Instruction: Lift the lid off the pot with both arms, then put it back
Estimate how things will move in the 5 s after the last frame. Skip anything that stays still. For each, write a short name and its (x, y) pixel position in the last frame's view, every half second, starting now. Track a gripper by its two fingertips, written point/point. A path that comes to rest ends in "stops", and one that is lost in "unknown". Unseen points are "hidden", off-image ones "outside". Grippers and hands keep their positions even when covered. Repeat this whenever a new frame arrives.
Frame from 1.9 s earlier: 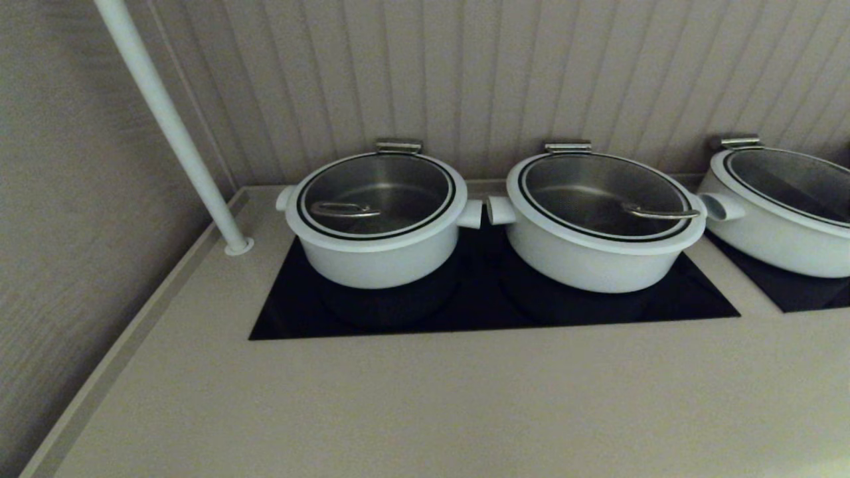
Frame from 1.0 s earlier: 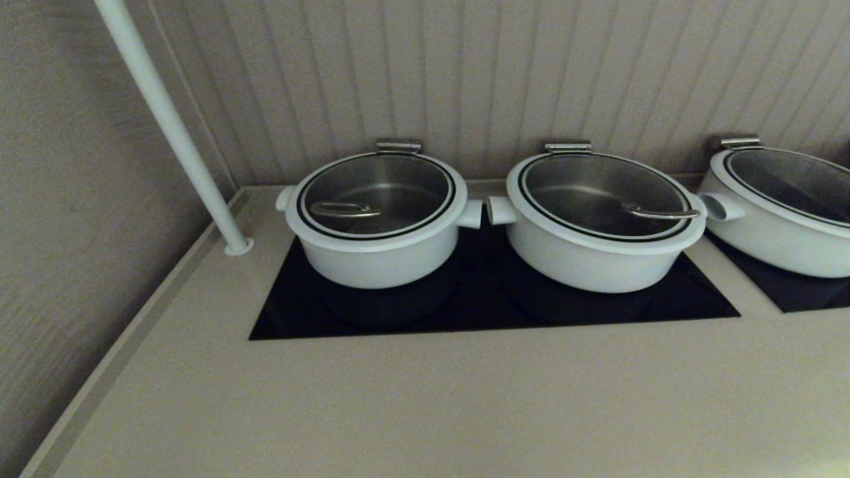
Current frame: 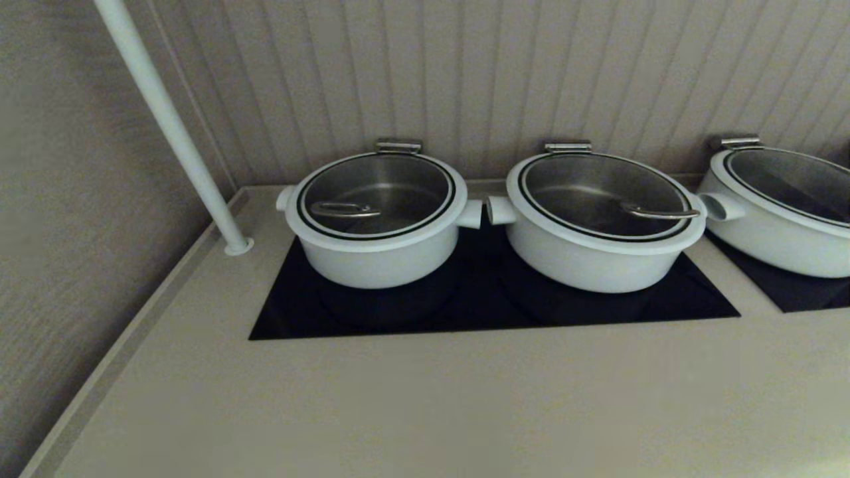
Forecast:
robot's left gripper: outside (28, 445)/(31, 448) (97, 368)/(99, 371) (178, 348)/(180, 350) (248, 292)/(250, 293) (284, 269)/(286, 270) (317, 254)/(318, 255) (326, 238)/(328, 238) (337, 236)/(338, 237) (340, 224)/(342, 225) (342, 224)/(344, 224)

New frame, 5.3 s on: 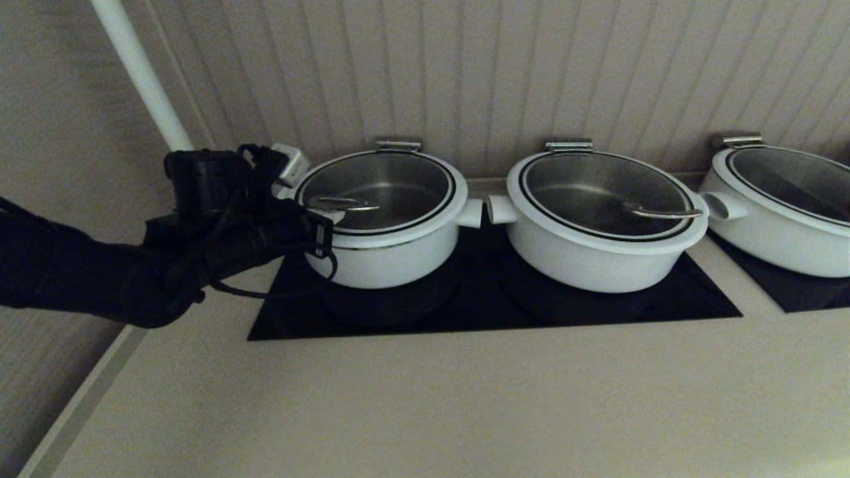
glass pot lid with white rim: (377, 195) (376, 189) (375, 183) (375, 177) stops
robot's left gripper: (343, 210)/(344, 211) (342, 193)/(344, 193) (338, 173)/(340, 173) (337, 165)/(339, 166) (336, 161)/(338, 161) (337, 159)/(339, 160) (337, 160)/(339, 161) (336, 162)/(338, 162) (338, 166)/(340, 166) (336, 162)/(337, 163) (336, 156)/(338, 156)
robot's right gripper: outside outside outside outside outside (779, 364)/(782, 362) (630, 342)/(631, 340) (525, 270)/(526, 268) (490, 252)/(492, 249) (466, 239)/(467, 237) (447, 229)/(449, 227)

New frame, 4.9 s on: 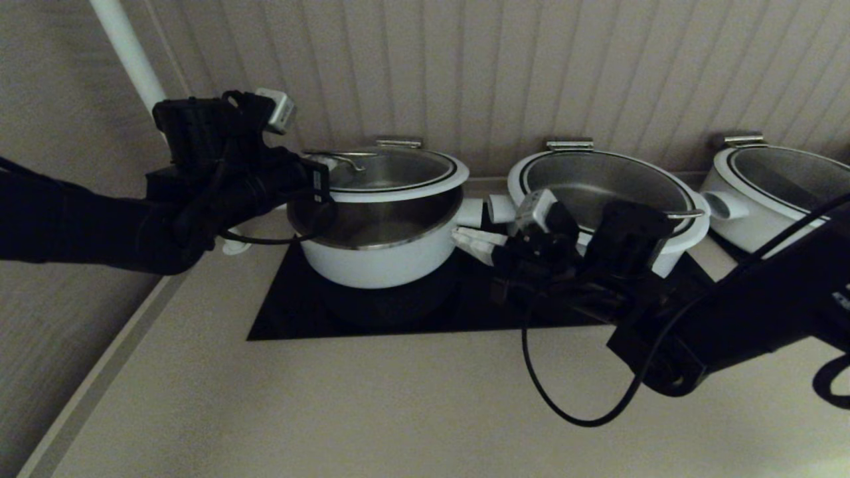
glass pot lid with white rim: (375, 174) (375, 173) (374, 171) (373, 169) (372, 166) (372, 166) (372, 165) (371, 162) (371, 157) stops
robot's left gripper: (336, 156)/(337, 156) (336, 155)/(337, 155) (334, 151)/(335, 151) (332, 148)/(334, 148) (331, 148)/(333, 149) (325, 154)/(327, 154) (304, 148)/(306, 149) (281, 158)/(283, 158) (264, 187)/(266, 188) (272, 205)/(274, 206) (310, 193)/(312, 193)
robot's right gripper: (450, 231)/(451, 229) (436, 221)/(437, 219) (425, 206)/(426, 204) (416, 191)/(417, 189) (415, 177)/(417, 176) (418, 176)/(419, 175) (419, 175)/(421, 173) (420, 173)/(422, 171) (421, 163)/(423, 161) (422, 159)/(423, 157) (422, 156)/(423, 154)

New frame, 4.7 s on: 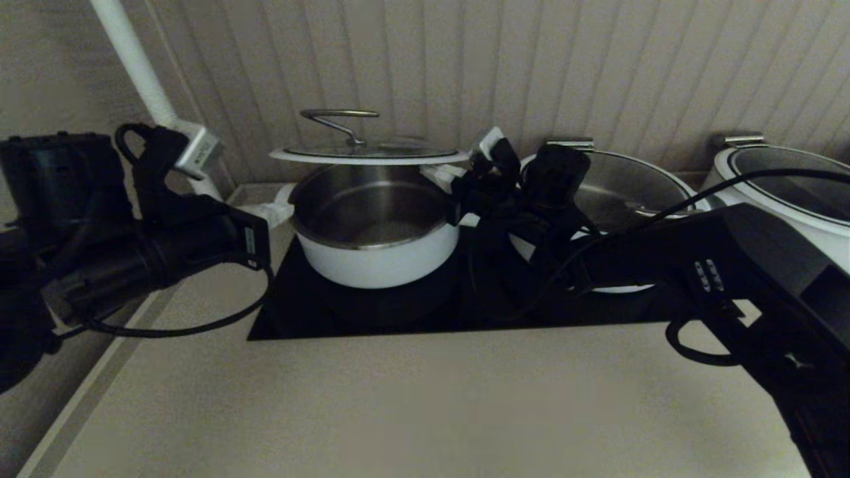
robot's left gripper: (291, 206)/(293, 206) (322, 188)/(323, 188) (330, 179)/(332, 179) (333, 170)/(335, 170) (335, 167)/(336, 168) (336, 169)/(338, 169) (334, 167)/(336, 168) stops
robot's right gripper: (422, 157)/(423, 156) (422, 155)/(424, 154) (420, 153)/(422, 152) (414, 154)/(415, 152) (411, 176)/(412, 174) (420, 203)/(422, 201) (446, 229)/(448, 227) (523, 240)/(524, 238) (613, 268)/(615, 267) (695, 343)/(697, 342) (685, 394)/(688, 393)

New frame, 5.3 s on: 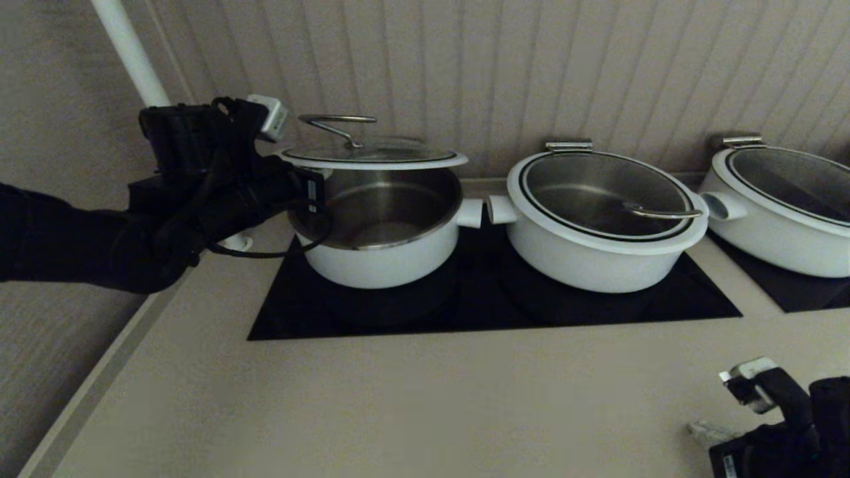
robot's left gripper: (330, 165)/(332, 166) (330, 166)/(332, 167) (327, 168)/(329, 168) (327, 168)/(329, 168) (327, 167)/(329, 168) (326, 166)/(328, 166) (326, 165)/(328, 166) (324, 162)/(326, 163) (324, 159)/(326, 160) (323, 155)/(324, 156) (321, 142)/(323, 142)
robot's right gripper: (690, 427)/(692, 426) (719, 449)/(722, 449) outside outside outside outside outside outside outside stops

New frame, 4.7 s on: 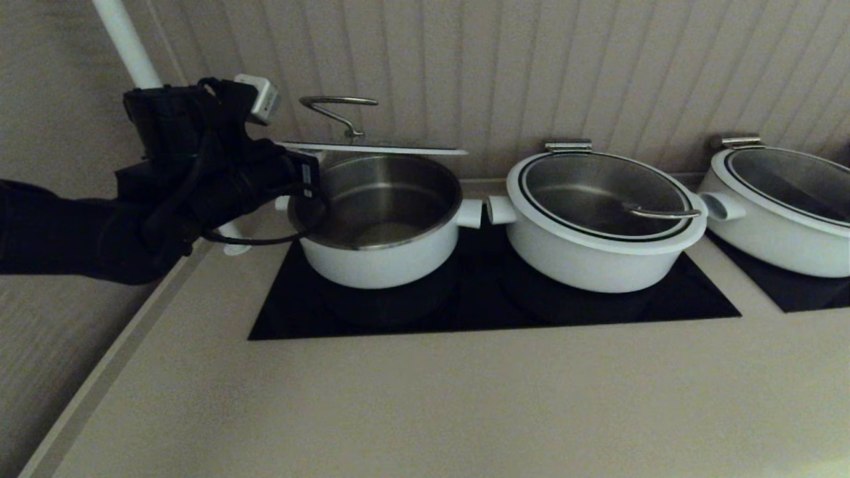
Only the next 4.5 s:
glass pot lid with white rim: (369, 145) (368, 139) (369, 135) (370, 130) (371, 123) (372, 111) (373, 100) (375, 92) (377, 84) (378, 82)
robot's left gripper: (322, 148)/(324, 148) (319, 137)/(321, 138) (314, 128)/(316, 129) (311, 123)/(313, 123) (314, 108)/(316, 108) (317, 92)/(319, 92) (315, 60)/(317, 61) (319, 42)/(321, 42) (320, 29)/(322, 30) (323, 27)/(325, 27)

